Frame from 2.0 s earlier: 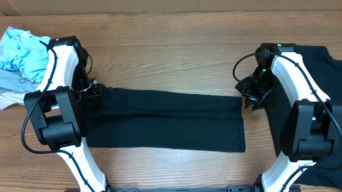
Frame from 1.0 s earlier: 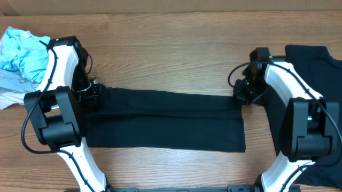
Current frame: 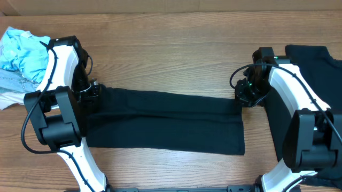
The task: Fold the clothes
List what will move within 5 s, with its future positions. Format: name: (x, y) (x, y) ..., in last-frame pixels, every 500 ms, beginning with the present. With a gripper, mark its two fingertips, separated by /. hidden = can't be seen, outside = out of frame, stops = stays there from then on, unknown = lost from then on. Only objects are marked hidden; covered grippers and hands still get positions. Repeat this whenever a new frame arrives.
robot's left gripper: (93, 116)/(93, 116) (92, 126)/(102, 124) (101, 106)/(101, 106) (102, 121)/(107, 119) (98, 123)/(108, 121) (98, 123)/(107, 121) (95, 127)/(112, 123) (101, 126)/(114, 123) (99, 112)/(114, 107) (112, 117)/(118, 115) (117, 112)/(117, 112)
robot's right gripper: (235, 106)/(236, 106) (234, 107)/(236, 108) (234, 119)/(234, 119) (233, 115)/(243, 118) (233, 119)/(236, 120) (237, 123)/(237, 123) (238, 127)/(238, 127) stops

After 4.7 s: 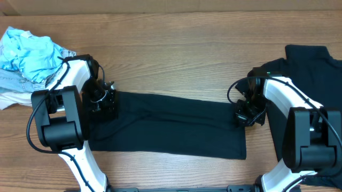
robot's left gripper: (117, 117)/(117, 117) (117, 106)/(117, 106) (130, 126)/(130, 126) (123, 108)/(128, 107) (116, 105)/(129, 105) (121, 105)/(128, 106) (125, 114)/(125, 114) (125, 114)/(127, 114) (125, 132)/(133, 130) (122, 114)/(122, 114) (103, 139)/(103, 139)

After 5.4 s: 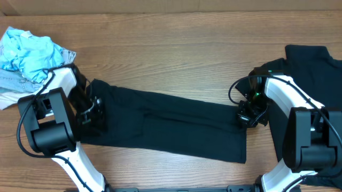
black folded T-shirt: (159, 122) (159, 122) (159, 122) (159, 122) (159, 122) (159, 122) (159, 122) (159, 122) (157, 121) (165, 121) (169, 120)
robot's left gripper: (102, 133)/(107, 130) (98, 110)/(111, 105) (104, 124)/(113, 120) (99, 120)/(109, 117) (100, 125)/(109, 122) (104, 125)/(104, 125) (101, 125)/(101, 125) (95, 113)/(101, 111) (98, 85)/(102, 84) (54, 70)/(88, 74) (52, 69)/(87, 71)
robot's right gripper: (242, 129)/(243, 129) (242, 128)/(243, 128) (242, 127)/(243, 127) (242, 127)/(243, 128) (242, 127)/(243, 128) (242, 128)/(243, 128) (242, 126)/(249, 128) (241, 117)/(256, 125) (231, 128)/(244, 136) (236, 132)/(237, 133) (260, 101)/(261, 102)

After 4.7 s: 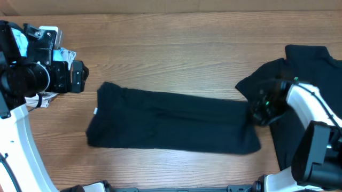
black folded T-shirt: (170, 121) (168, 119) (165, 118) stops
robot's left gripper: (52, 69)/(87, 71) (52, 69)/(87, 71) (52, 70)/(87, 70) (51, 69)/(87, 70) (52, 69)/(87, 68) (55, 68)/(88, 67) (57, 67)/(90, 67) (62, 67)/(93, 66) (85, 99)/(109, 91) (97, 120)/(118, 112) (102, 122)/(123, 116)
robot's right gripper: (247, 124)/(247, 125) (245, 102)/(246, 102) (200, 107)/(200, 107) (183, 112)/(184, 112) (180, 114)/(189, 115) (205, 114)/(208, 115) (175, 137)/(175, 137) (189, 112)/(189, 112) (176, 114)/(177, 114) stops

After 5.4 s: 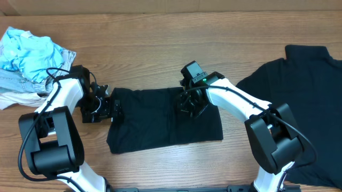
black folded T-shirt: (162, 118) (166, 118) (170, 118) (148, 115) (161, 115) (164, 116) (164, 114) stops
robot's left gripper: (103, 122)/(124, 118) (123, 124)/(138, 118) (136, 127)/(140, 126) (114, 112)/(116, 111) (153, 103)/(158, 103) (177, 112)/(186, 115) (136, 100)/(147, 99) (106, 75)/(124, 72) (107, 77)/(125, 75) (105, 77)/(124, 75) (103, 73)/(124, 71)
robot's right gripper: (176, 115)/(177, 116) (176, 115)/(177, 116) (176, 116)/(178, 116) (184, 110)/(185, 110) (217, 96)/(219, 96) (228, 94)/(231, 95) (199, 88)/(205, 89) (149, 100)/(160, 94) (146, 98)/(155, 93) (144, 102)/(144, 102) (164, 104)/(164, 104)

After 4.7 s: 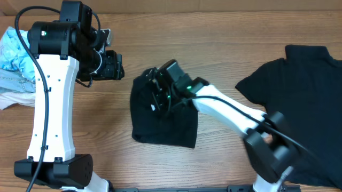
black folded T-shirt: (163, 113) (164, 113) (165, 114) (165, 114) (165, 114) (165, 114) (165, 114) (163, 114) (160, 116) (157, 117) (145, 118)
robot's left gripper: (104, 76)/(124, 74) (103, 72)/(124, 70) (102, 71)/(125, 70) (102, 70)/(125, 69) (98, 75)/(123, 73) (87, 81)/(110, 78) (73, 82)/(93, 77) (59, 90)/(87, 84) (59, 89)/(88, 84) stops
robot's right gripper: (150, 104)/(150, 104) (179, 106)/(184, 105) (186, 114)/(199, 112) (171, 129)/(185, 127) (167, 122)/(181, 123) (160, 108)/(173, 106) (160, 106)/(163, 106) (104, 134)/(115, 126) (145, 105)/(155, 103) (166, 121)/(167, 121) (118, 144)/(119, 144)

